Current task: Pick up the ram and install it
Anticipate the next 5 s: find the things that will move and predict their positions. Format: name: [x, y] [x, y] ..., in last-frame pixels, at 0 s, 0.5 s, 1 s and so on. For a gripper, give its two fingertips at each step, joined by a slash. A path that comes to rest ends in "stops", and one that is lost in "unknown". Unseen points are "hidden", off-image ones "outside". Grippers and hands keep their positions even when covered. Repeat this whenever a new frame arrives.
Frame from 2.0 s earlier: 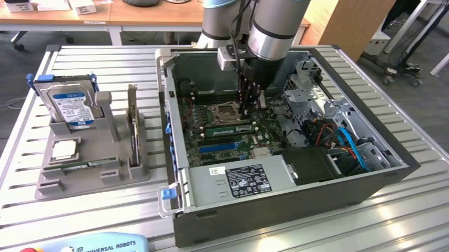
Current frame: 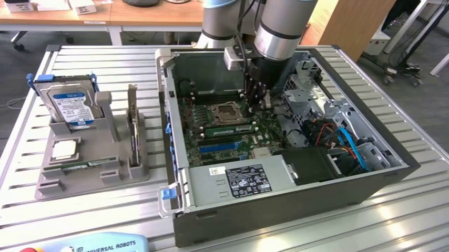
gripper: [248, 115]/[248, 115] [253, 114]/[253, 115] [256, 114]/[256, 114] [256, 114]/[256, 114] [256, 115]/[256, 115] stops

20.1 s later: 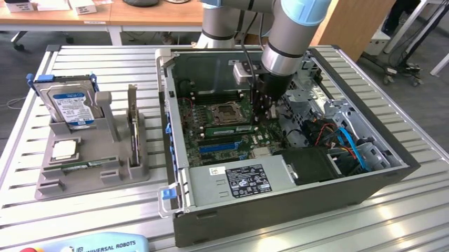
gripper: [254, 123]/[254, 123] [255, 121]/[255, 121] [255, 121]/[255, 121] [251, 121]/[251, 121] [244, 122]/[244, 122] [238, 122]/[238, 122] [233, 123]/[233, 123] [227, 124]/[227, 124] [223, 124]/[223, 124] stops

